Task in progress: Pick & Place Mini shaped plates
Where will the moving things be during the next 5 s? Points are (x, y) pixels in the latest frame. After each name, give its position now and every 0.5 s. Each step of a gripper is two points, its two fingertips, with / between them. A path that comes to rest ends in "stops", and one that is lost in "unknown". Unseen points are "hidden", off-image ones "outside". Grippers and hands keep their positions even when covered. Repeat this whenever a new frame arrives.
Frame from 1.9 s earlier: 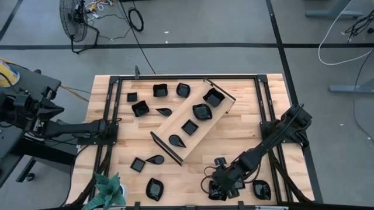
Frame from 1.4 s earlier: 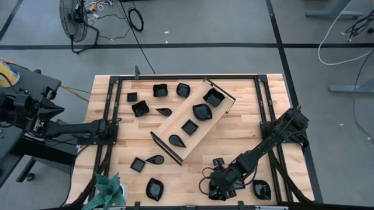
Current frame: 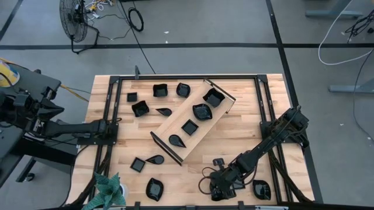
black wavy square bowl: (219, 191) (219, 191) (215, 185) (209, 168) (205, 147) (202, 123) (204, 101) (211, 93) (214, 92) (214, 94) (214, 95)
robot's right gripper: (215, 185)/(215, 184) (215, 185)/(215, 185) (213, 177)/(213, 177) (209, 160)/(209, 160) (205, 140)/(205, 140) (204, 114)/(204, 114) (208, 94)/(208, 94) (216, 84)/(216, 84) (217, 82)/(217, 82) (217, 85)/(217, 85) (216, 89)/(216, 89)

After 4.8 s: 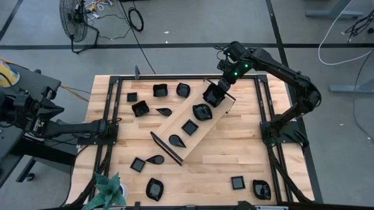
robot's right gripper: (216, 87)/(216, 87) (217, 91)/(217, 91) (216, 91)/(216, 90) (215, 90)/(217, 88) (220, 87)/(222, 84) (226, 102)/(227, 99) (229, 120)/(230, 115) (235, 140)/(233, 135) (242, 157)/(239, 152) (242, 174)/(238, 168) (237, 181)/(234, 176)

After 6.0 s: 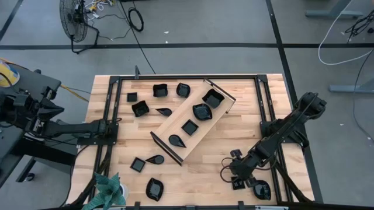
small black square plate: (238, 183) (238, 183) (238, 183) (238, 184) (236, 185) (231, 185) (213, 178) (199, 153) (194, 140) (192, 131) (190, 125)
robot's right gripper: (237, 180)/(233, 173) (238, 183)/(234, 175) (237, 181)/(236, 178) (236, 180)/(236, 179) (235, 181)/(235, 181) (230, 181)/(230, 181) (215, 175)/(215, 175) (201, 149)/(201, 149) (194, 124)/(194, 124) stops

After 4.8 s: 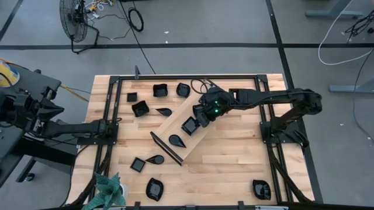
robot's right gripper: (194, 121)/(194, 121) (194, 122)/(194, 122) (192, 123)/(193, 121) (194, 123)/(196, 121) (203, 133)/(204, 128) (217, 159)/(215, 153) (238, 177)/(232, 174) (254, 188)/(248, 188) (252, 189)/(246, 189) (253, 184)/(247, 185) (257, 186)/(251, 186)

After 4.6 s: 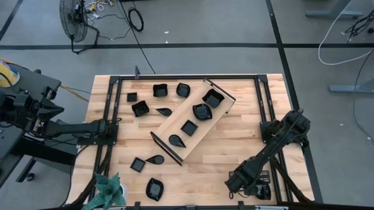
black leaf-shaped plate: (262, 190) (262, 190) (262, 190) (262, 190) (262, 190) (262, 190) (263, 190) (261, 191) (256, 192) (241, 188) (225, 170)
robot's right gripper: (254, 184)/(248, 184) (256, 186)/(250, 186) (257, 189)/(251, 188) (258, 192)/(251, 192) (258, 189)/(252, 189) (257, 190)/(253, 190) (255, 191)/(254, 191) (254, 191)/(254, 191) (250, 190)/(250, 190) (235, 181)/(235, 181) (222, 162)/(222, 162)

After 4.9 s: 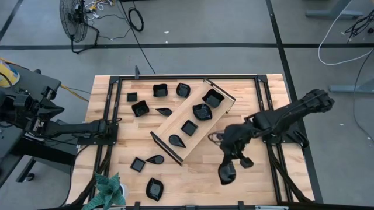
black leaf-shaped plate: (227, 173) (220, 159) (214, 137) (216, 108) (214, 91) (208, 93) (201, 99) (202, 108) (203, 110) stops
robot's right gripper: (224, 165)/(224, 165) (218, 151)/(218, 151) (216, 128)/(216, 128) (219, 101)/(219, 101) (222, 86)/(222, 86) (213, 86)/(213, 86) (208, 98)/(208, 98) (209, 107)/(209, 107) stops

